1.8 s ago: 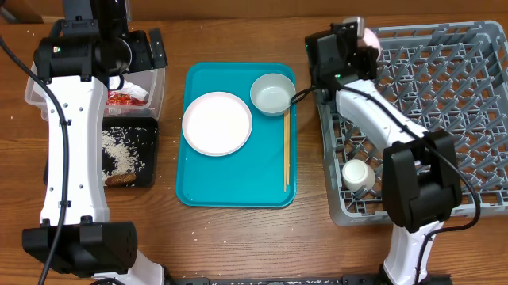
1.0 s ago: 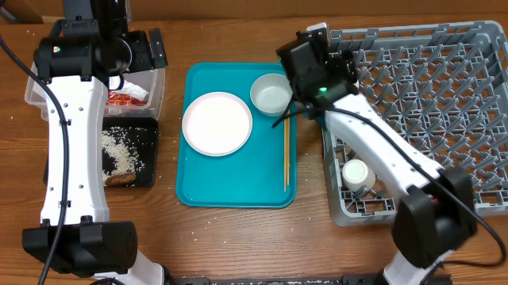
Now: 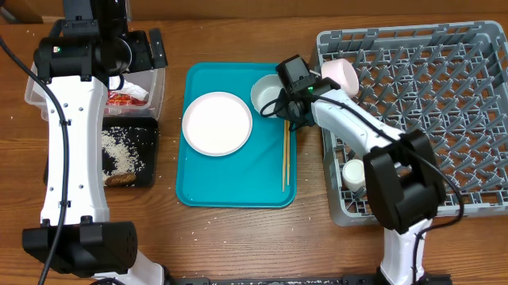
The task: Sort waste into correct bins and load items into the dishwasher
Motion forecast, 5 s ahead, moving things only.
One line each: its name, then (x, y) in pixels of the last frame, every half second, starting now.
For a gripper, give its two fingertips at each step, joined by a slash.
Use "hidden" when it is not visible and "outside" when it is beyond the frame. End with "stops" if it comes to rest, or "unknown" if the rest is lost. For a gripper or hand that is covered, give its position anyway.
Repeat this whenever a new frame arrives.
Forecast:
pale grey bowl: (273, 96) (272, 105) (327, 67) (395, 82) (396, 98) (389, 99) (379, 100) (380, 105) (375, 110) (358, 123) (351, 128)
robot's right gripper: (288, 111)/(295, 113) (293, 114)/(293, 114) (361, 65)/(361, 65) (425, 101)/(426, 101) (410, 117)/(410, 117) (403, 119)/(403, 119) (393, 109)/(393, 109) (392, 108)/(392, 108) (392, 115)/(393, 115) (362, 125)/(389, 124) (313, 107)/(351, 109)

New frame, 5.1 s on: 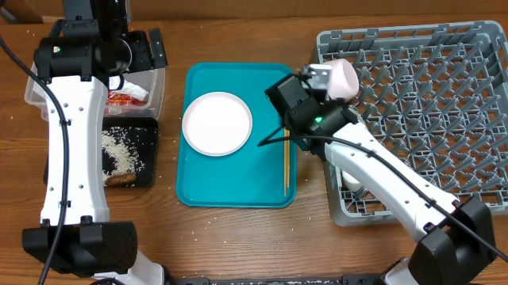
pink bowl: (340, 80) (340, 81) (340, 81) (340, 81) (340, 81) (340, 81) (340, 81) (342, 78) (346, 68) stops
pale grey bowl: (350, 128) (350, 129) (350, 129) hidden hidden hidden (350, 129) (349, 126) (347, 116) stops
pink plate: (217, 123) (217, 123) (218, 135) (242, 125) (283, 98) (327, 77) (371, 56) (386, 47) (412, 28) (412, 40) (404, 54)
small white cup: (358, 175) hidden hidden hidden (358, 175) (358, 175) (358, 175) (354, 171) (346, 162) stops
robot's right gripper: (291, 104)/(327, 106) (249, 127)/(268, 129) (251, 138)/(257, 139) (267, 143)/(267, 143) (370, 69)/(371, 69) (446, 45)/(447, 45) (424, 50)/(424, 50) (426, 48)/(427, 47) (448, 41)/(448, 41) (445, 56)/(445, 56) (434, 71)/(434, 71)

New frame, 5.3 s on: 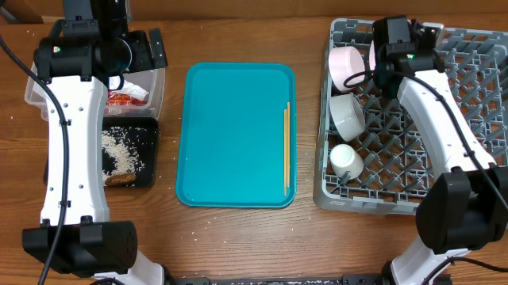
pink plate: (403, 58) (427, 60) (425, 60) (422, 61) (421, 60) (420, 58) (410, 61) (420, 47) (435, 46) (417, 56) (388, 66)
robot's right gripper: (425, 76)/(434, 77) (395, 81)/(438, 88) (390, 77)/(417, 94) (425, 75)/(440, 94) (420, 88)/(432, 104) (422, 89)/(429, 99) (431, 91)/(431, 91) (462, 64)/(462, 64) (471, 43)/(471, 43) (446, 48)/(446, 48) (426, 53)/(441, 48)

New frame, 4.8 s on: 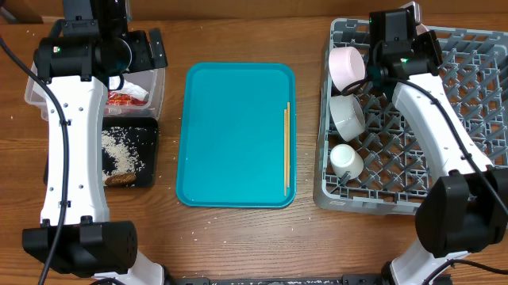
pink plate: (398, 59) (377, 74) (367, 75) stops
wooden chopstick: (285, 153) (285, 153) (285, 153) (285, 153) (285, 153) (283, 153) (280, 153) (279, 154) (278, 154) (277, 154) (273, 155)
robot's right gripper: (436, 51)/(436, 51) (401, 55)/(443, 43) (368, 48)/(420, 42) (261, 109)/(288, 105) (269, 133)/(288, 132) (272, 139)/(290, 138) (270, 142)/(287, 141) (271, 139)/(288, 137) (284, 127)/(297, 125) (282, 124)/(295, 121) (280, 129)/(293, 126)

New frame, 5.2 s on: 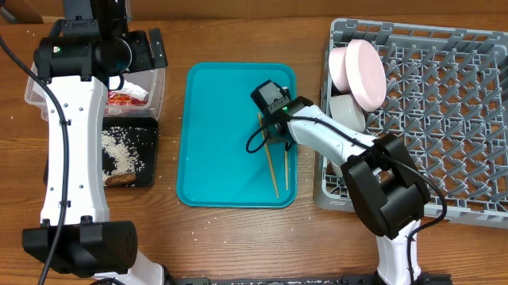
wooden chopstick: (286, 147) (282, 150) (296, 127) (347, 110) (406, 115) (395, 129) stops
wooden chopstick: (268, 155) (279, 154) (280, 153) (280, 153) (280, 153) (280, 153) (280, 153) (280, 153) (281, 154) (319, 104) (400, 99)
robot's right gripper: (279, 132)/(289, 131) (281, 138)/(282, 138) (279, 124)/(280, 124) (369, 81)/(369, 81) (421, 88)/(437, 103) (338, 76)/(358, 80) (277, 130)/(289, 128) (274, 137)/(284, 135) (278, 136)/(279, 136) (312, 78)/(312, 78) (441, 76)/(441, 76)

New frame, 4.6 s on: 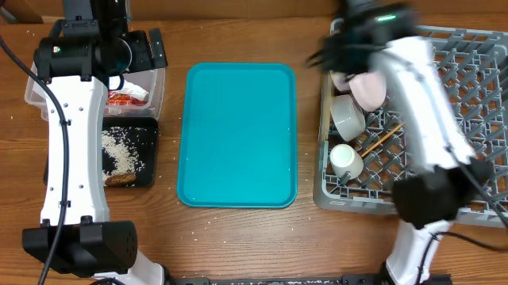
wooden chopstick: (328, 91) (418, 101) (402, 123) stops
robot's left gripper: (119, 59)/(162, 50) (119, 59)/(162, 50) (119, 59)/(162, 50) (119, 59)/(162, 50) (119, 59)/(162, 50) (119, 59)/(162, 50) (119, 59)/(162, 50) (119, 59)/(162, 50) (118, 62)/(161, 53) (100, 43)/(151, 36) (112, 135)/(160, 130)
robot's right gripper: (347, 61)/(347, 61) (438, 81)/(442, 85) (435, 90)/(445, 100) (430, 99)/(475, 127) (447, 108)/(503, 126) (376, 147)/(418, 146) (372, 158)/(412, 159) stops

